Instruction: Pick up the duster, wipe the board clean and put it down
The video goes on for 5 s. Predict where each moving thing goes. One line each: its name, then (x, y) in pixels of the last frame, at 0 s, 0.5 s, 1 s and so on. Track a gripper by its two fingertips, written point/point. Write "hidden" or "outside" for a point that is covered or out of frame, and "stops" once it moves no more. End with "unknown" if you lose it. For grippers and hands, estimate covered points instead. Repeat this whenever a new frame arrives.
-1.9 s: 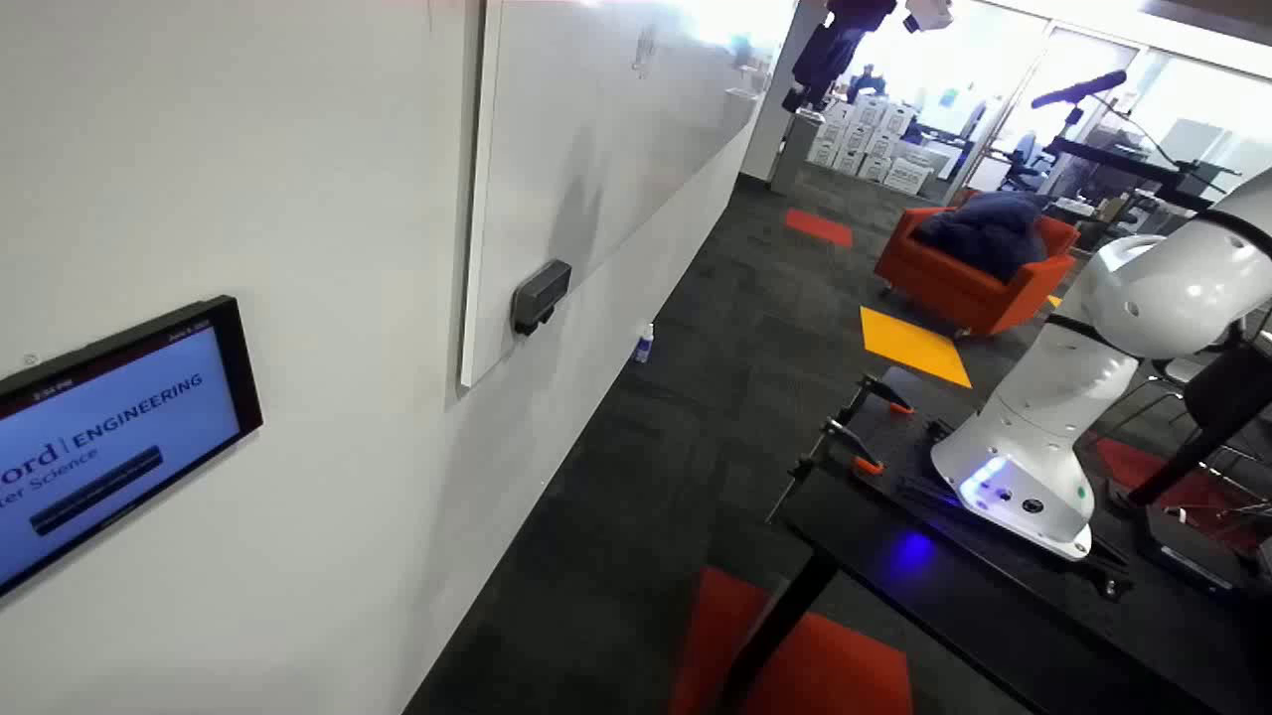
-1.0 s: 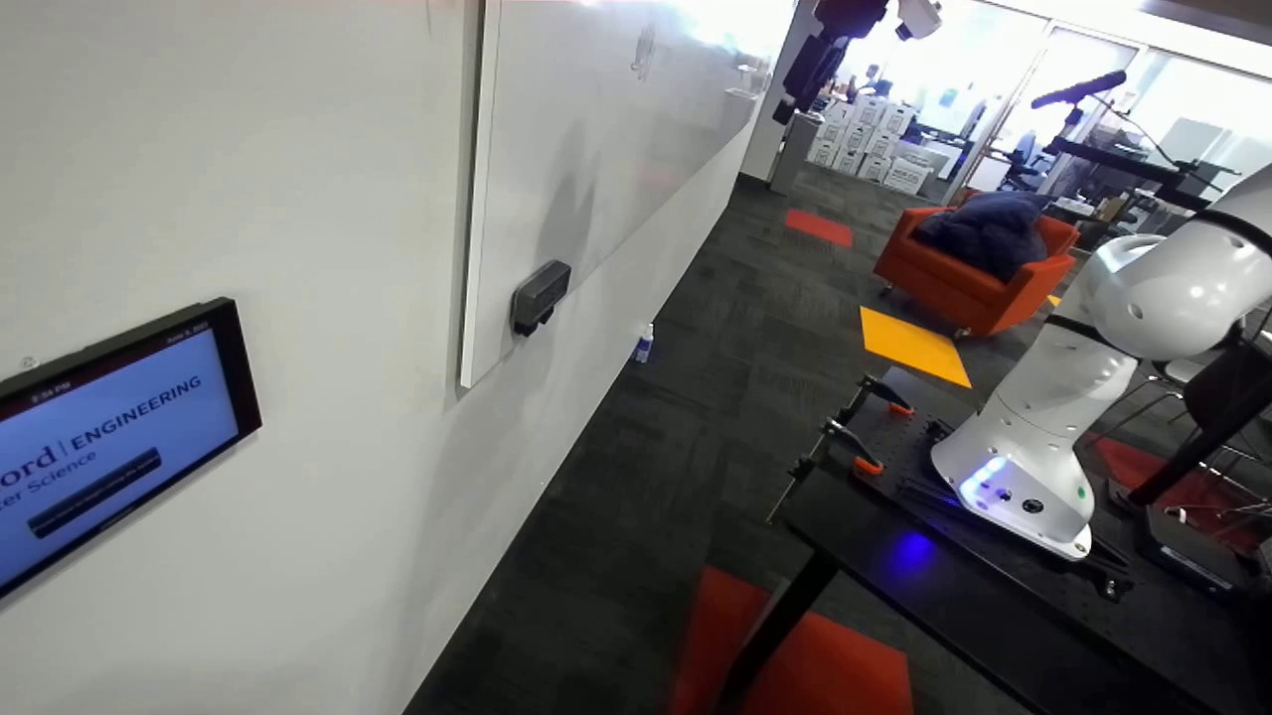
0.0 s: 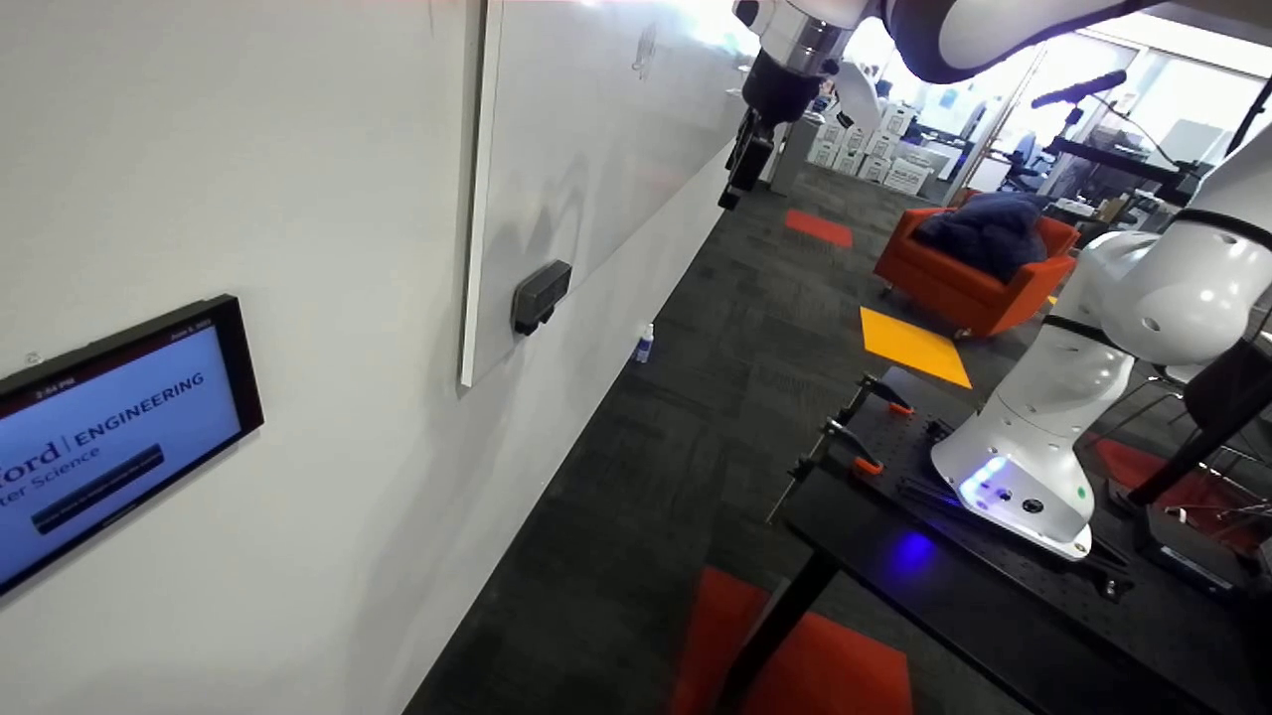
gripper: (729, 168)/(724, 203) (697, 200)/(698, 242) (668, 287)/(679, 336) (669, 288)/(680, 337) (649, 281)/(668, 342) (633, 295)/(647, 362) (633, 320)/(645, 383) (626, 304)/(632, 365) (629, 286)/(625, 342) (624, 284)/(620, 340) (605, 267)/(600, 323)

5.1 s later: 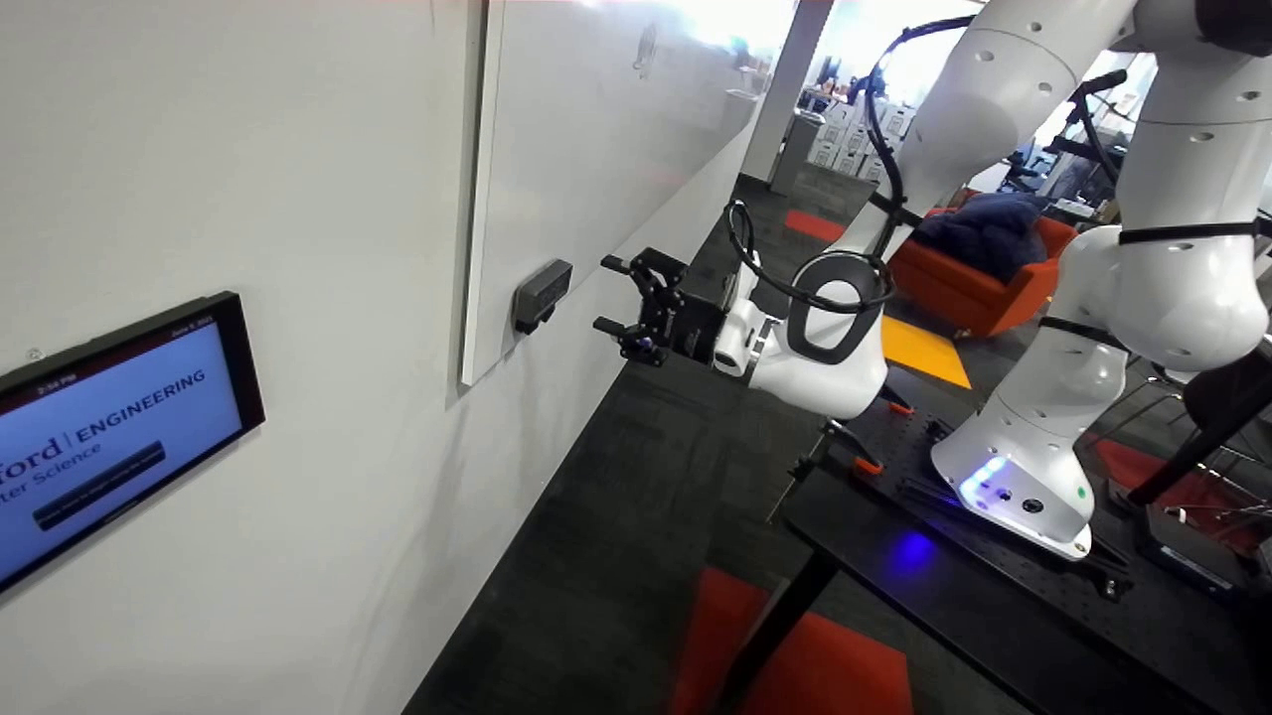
dark grey duster: (541, 290) (541, 290) (541, 290) (541, 290) (541, 290) (541, 290) (541, 290) (545, 286) (566, 267) (587, 248) (608, 209)
gripper: (604, 265)/(598, 321) (589, 262)/(584, 316) (578, 265)/(575, 316) (570, 264)/(566, 315) (563, 265)/(560, 314) (557, 265)/(554, 314) (552, 264)/(549, 313) (547, 277)/(545, 306) (550, 272)/(548, 302) (587, 239)/(585, 270) (602, 240)/(608, 271)

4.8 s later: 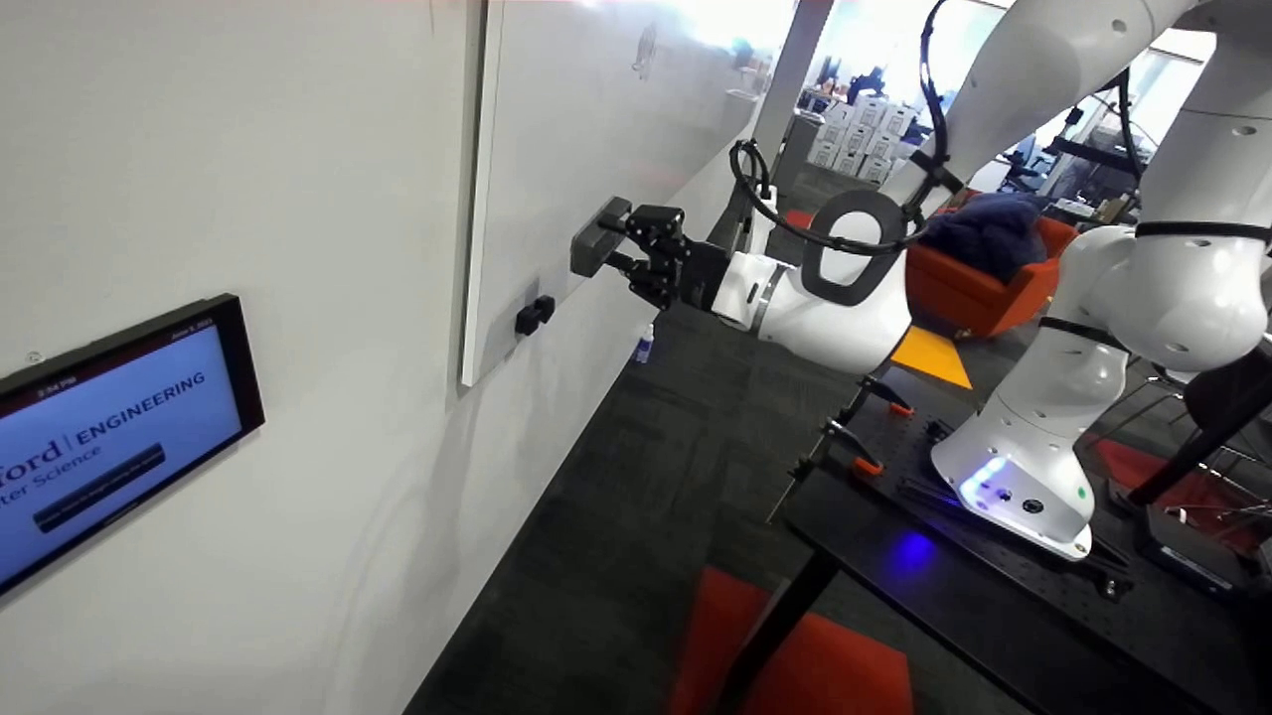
dark grey duster: (600, 236) (620, 169) (640, 101) (661, 42) (678, 4) hidden hidden hidden hidden (635, 3) (676, 6)
gripper: (603, 224)/(606, 256) (603, 246)/(610, 277) (629, 124)/(626, 166) outside/(673, 36) outside/(676, 32) outside outside outside outside outside/(623, 2) outside/(676, 4)

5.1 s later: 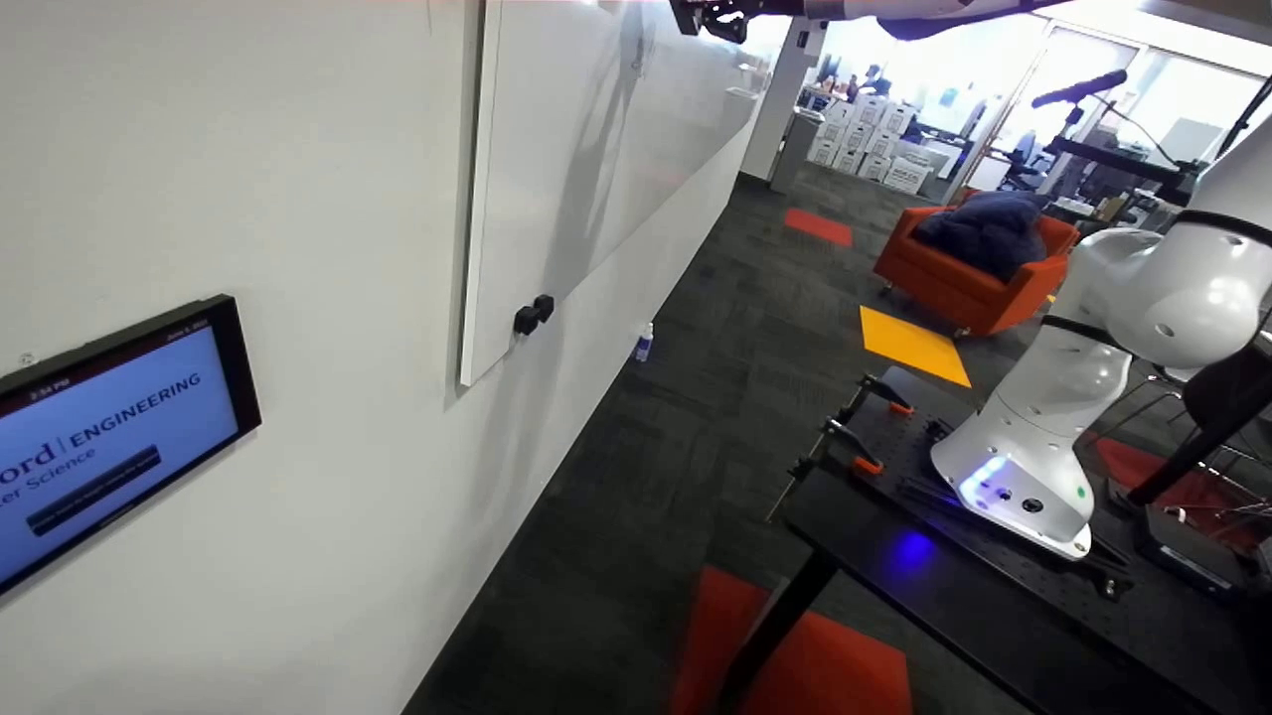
dark grey duster: (682, 6) (692, 19) (701, 10) (701, 5) (694, 11) (691, 13) (681, 18) (665, 27) (653, 39) (644, 57) (636, 76)
gripper: outside/(683, 9) outside/(695, 31) outside/(707, 20) outside outside/(696, 20) outside/(697, 23) (688, 1)/(684, 36) (668, 7)/(664, 41) (662, 11)/(659, 44) (647, 42)/(648, 77) (636, 55)/(639, 91)

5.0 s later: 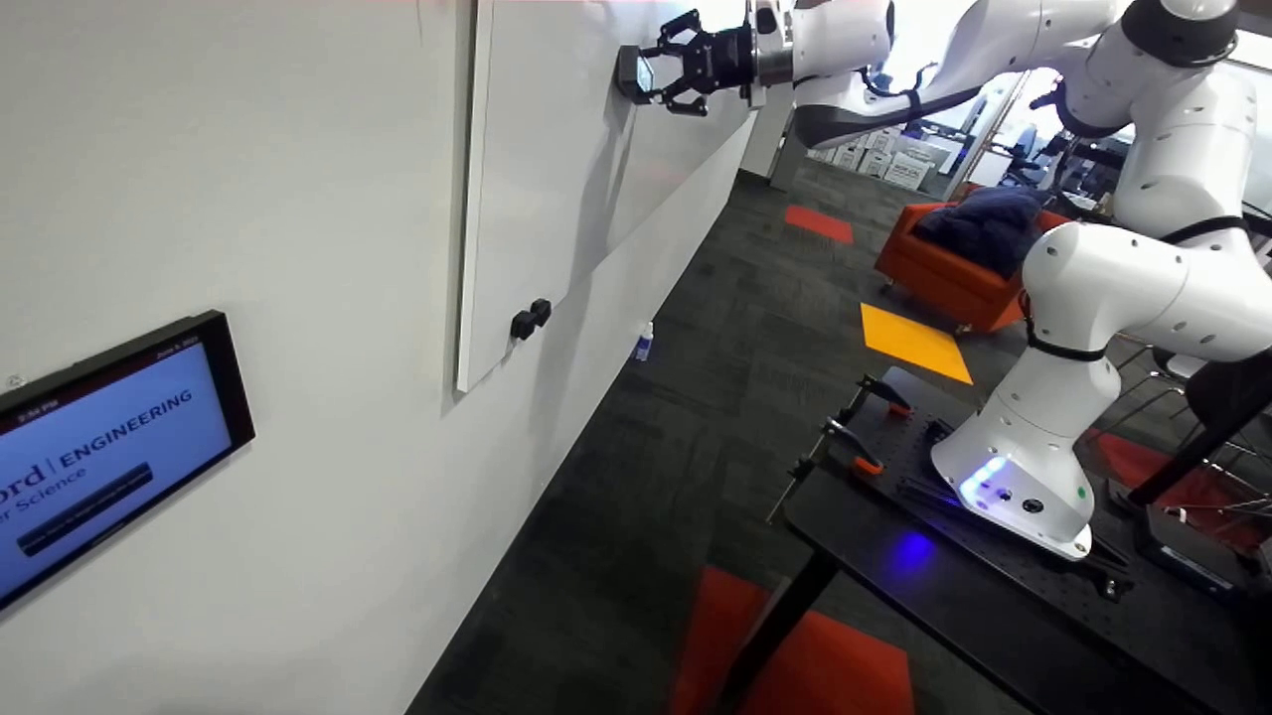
dark grey duster: (636, 76) (672, 49) (709, 23) (697, 39) (652, 83) (616, 117) (604, 138) (584, 188) (574, 216) (566, 235) (559, 255)
gripper: (636, 55)/(639, 91) outside/(681, 10) outside/(726, 28) outside/(716, 39) (630, 110)/(647, 154) (608, 86)/(623, 132) (600, 108)/(616, 153) (574, 165)/(592, 204) (570, 208)/(583, 245) (570, 242)/(582, 277) (561, 242)/(571, 277)

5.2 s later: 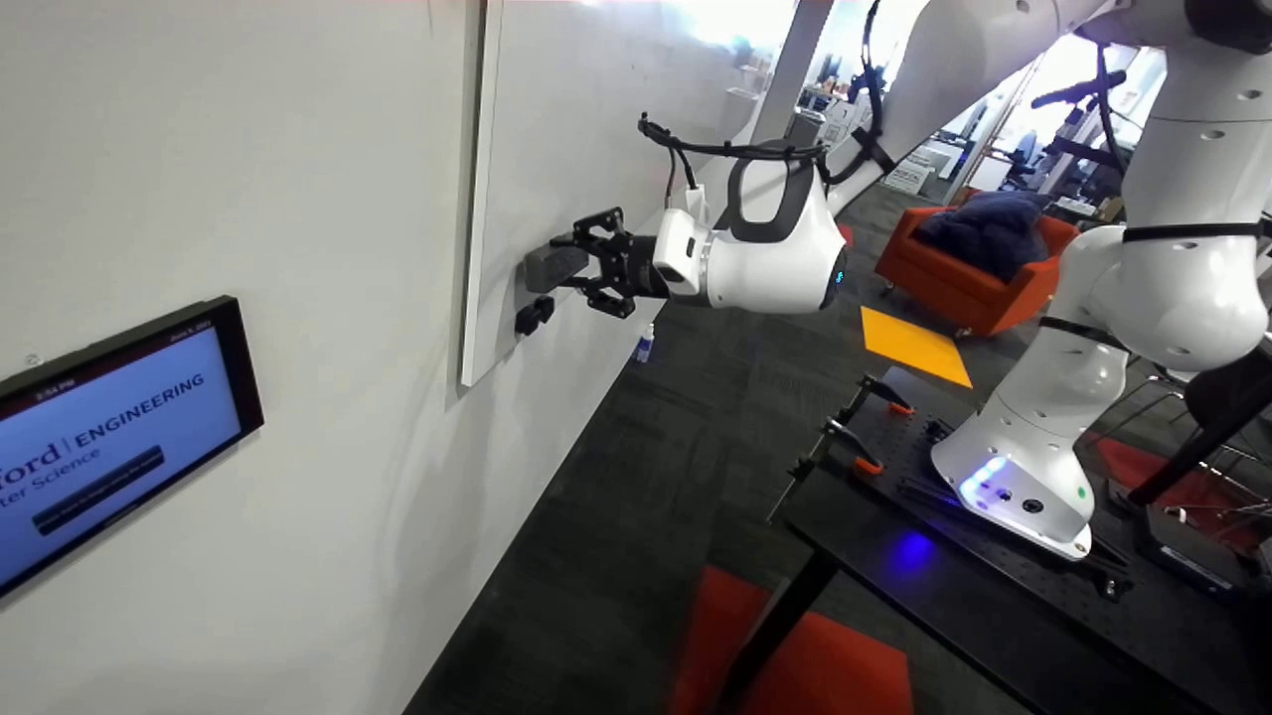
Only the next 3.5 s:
dark grey duster: (556, 262) (554, 285) (549, 292) stops
gripper: (555, 246)/(563, 281) (555, 273)/(562, 306) (548, 275)/(556, 308) (545, 274)/(552, 306) (543, 275)/(551, 308) (540, 258)/(552, 314) (547, 267)/(560, 323) (594, 257)/(605, 316)

